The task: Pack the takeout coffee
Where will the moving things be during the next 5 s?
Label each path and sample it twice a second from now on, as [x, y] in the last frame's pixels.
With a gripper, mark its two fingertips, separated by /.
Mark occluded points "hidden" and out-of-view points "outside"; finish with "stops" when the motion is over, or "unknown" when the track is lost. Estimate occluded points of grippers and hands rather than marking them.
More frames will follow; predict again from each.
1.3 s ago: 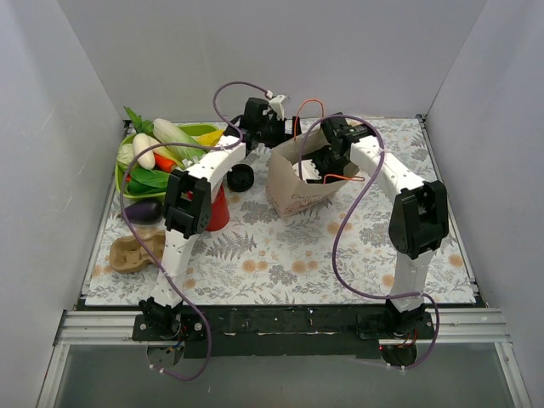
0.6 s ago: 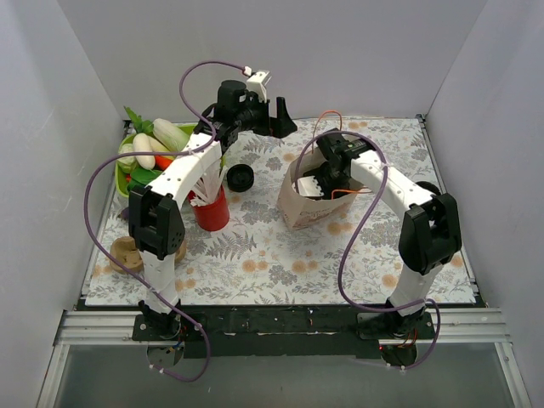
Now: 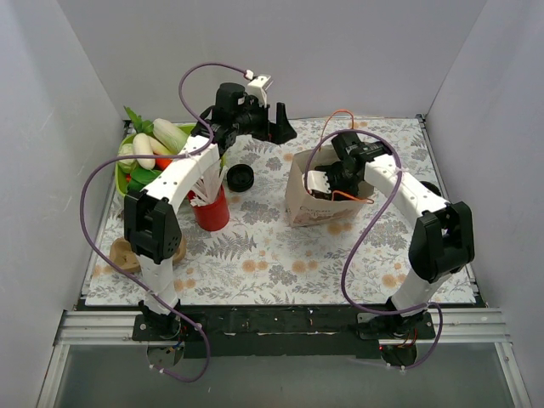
white wrapped straw: [202, 182] [202, 182] [202, 182] [202, 182] [202, 182] [202, 182] [202, 182] [202, 182] [202, 172] [203, 108] [223, 81]
robot's left gripper: [275, 128]/[297, 134] [280, 134]/[301, 141] [279, 131]/[301, 139] [216, 103]/[245, 114] [197, 147]/[216, 155] [197, 166]/[212, 172] [202, 163]/[207, 165] [200, 167]/[207, 171] [198, 164]/[200, 165] [170, 103]/[172, 104] [224, 76]/[226, 77]
robot's right gripper: [341, 207]/[335, 184] [339, 206]/[336, 180] [338, 190]/[339, 161] [331, 144]/[346, 111] [320, 129]/[341, 98] [316, 131]/[337, 102] [316, 135]/[336, 106] [314, 136]/[334, 108] [314, 134]/[334, 106] [307, 130]/[326, 103] [357, 79]/[391, 64]

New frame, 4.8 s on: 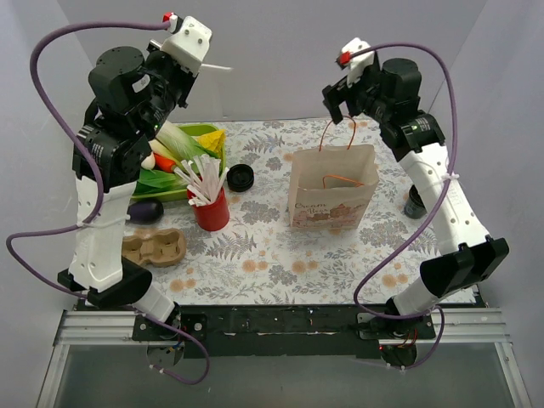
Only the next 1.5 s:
white wrapped straw: [204, 65] [258, 112] [309, 157] [310, 175]
robot's left gripper: [185, 60]/[187, 61] [265, 112]/[266, 114] [288, 130]/[289, 134] [262, 91]/[287, 115]
robot's right gripper: [326, 99]/[354, 77] [394, 90]/[430, 85] [386, 103]/[420, 97] [399, 103]/[435, 102]

